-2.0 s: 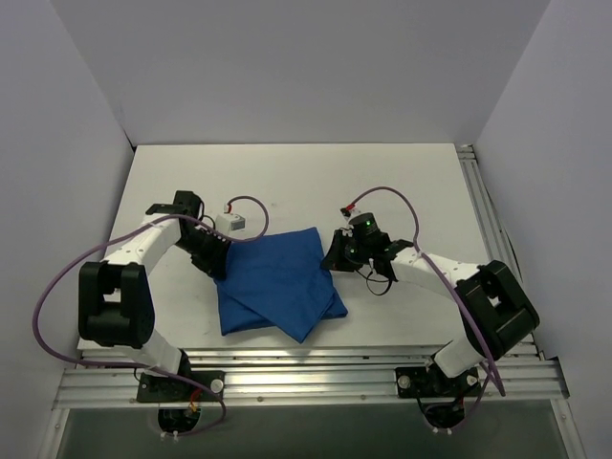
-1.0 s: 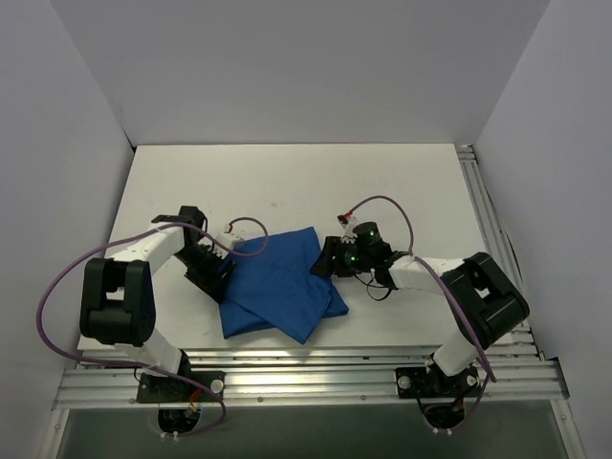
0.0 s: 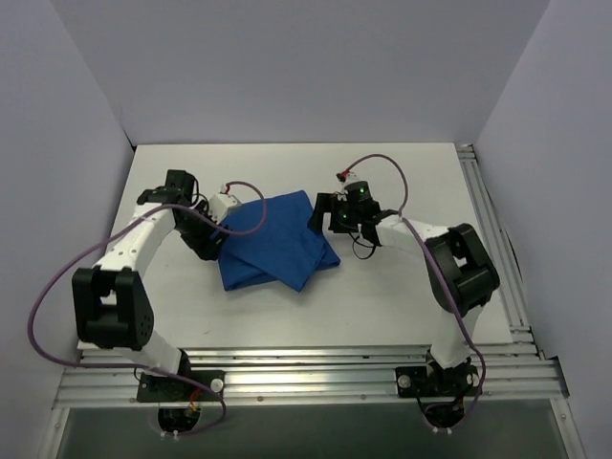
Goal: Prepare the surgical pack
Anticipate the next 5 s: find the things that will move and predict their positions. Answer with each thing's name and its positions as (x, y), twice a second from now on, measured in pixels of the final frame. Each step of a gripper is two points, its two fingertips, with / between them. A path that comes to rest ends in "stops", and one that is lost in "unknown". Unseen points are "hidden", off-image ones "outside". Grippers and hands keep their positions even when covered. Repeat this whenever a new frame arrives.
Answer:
blue cloth surgical pack: (272, 240) (272, 240) (272, 240) (269, 239) (265, 238) (259, 237) stops
robot's left gripper: (203, 242)/(218, 259) (245, 255)/(256, 284) (250, 259)/(259, 282) (255, 261)/(259, 270) (257, 263)/(258, 266) (258, 261)/(259, 263) (258, 259)/(259, 262) (258, 258)/(259, 261) (259, 256)/(260, 258) (260, 251)/(266, 267) (275, 236)/(282, 254)
robot's right gripper: (310, 223)/(333, 224) (354, 185)/(384, 187) (307, 268)/(308, 268) (297, 280)/(297, 280) (289, 274)/(289, 274) (282, 266)/(282, 266) (282, 265)/(282, 265) (273, 253)/(273, 253) (271, 249)/(271, 249) (283, 239)/(283, 239) (291, 240)/(291, 240)

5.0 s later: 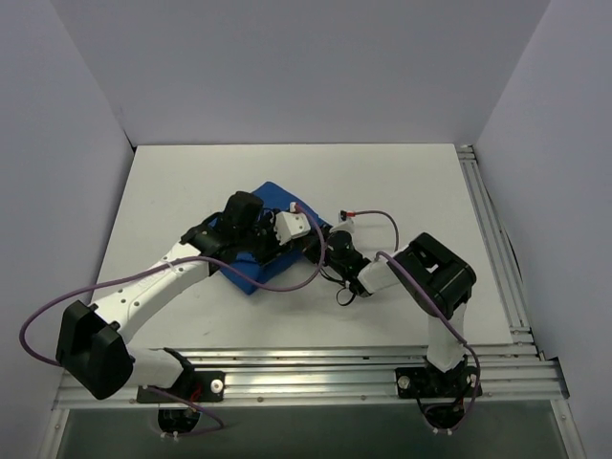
blue cloth surgical pack: (258, 237) (258, 237) (258, 237) (258, 237) (260, 238) (260, 238) (260, 238) (262, 239) (269, 240) stops
robot's left gripper: (275, 235)/(282, 252) (269, 237)/(277, 250) (269, 244)/(276, 257) (267, 247)/(274, 260) (264, 245)/(273, 266) (274, 249)/(283, 275) (273, 265)/(274, 266) (272, 267)/(272, 267) (273, 269)/(273, 271) (263, 260)/(269, 285) (193, 231)/(213, 241)
robot's right gripper: (292, 240)/(292, 240) (297, 241)/(297, 241) (315, 230)/(315, 230) (301, 226)/(301, 226) (313, 220)/(315, 221) (321, 222)/(329, 224) (320, 229)/(320, 229) (324, 233)/(324, 233) (330, 240)/(333, 241) (328, 207)/(346, 208) (310, 213)/(325, 211)

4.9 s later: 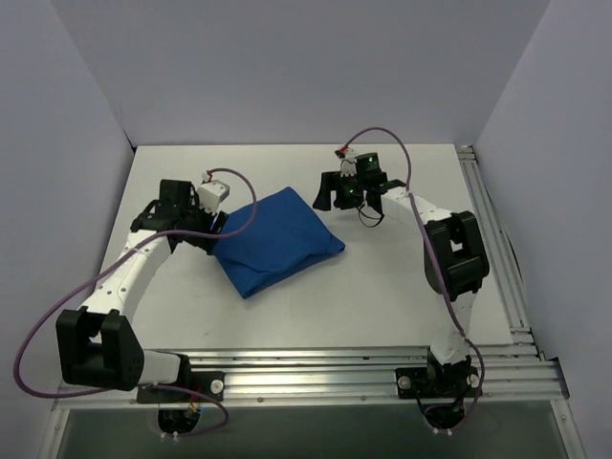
blue cloth surgical pack: (272, 241) (272, 241) (295, 231) (325, 218) (259, 212) (203, 222) (169, 223) stops
robot's left gripper: (197, 230)/(218, 241) (198, 245)/(215, 253) (189, 238)/(208, 247) (179, 238)/(200, 247) (175, 245)/(196, 253) (171, 239)/(193, 247) (171, 238)/(193, 247) (172, 238)/(194, 247) (170, 243)/(193, 252) (159, 281)/(184, 290) (158, 285)/(182, 295)
robot's right gripper: (313, 205)/(330, 203) (308, 216)/(314, 215) (315, 218)/(315, 218) (369, 210)/(369, 210) (301, 209)/(301, 210) (236, 229)/(236, 229) (212, 220)/(213, 220) (209, 215)/(210, 215) (239, 188)/(263, 193) (384, 210)/(414, 219) (411, 235)/(442, 248)

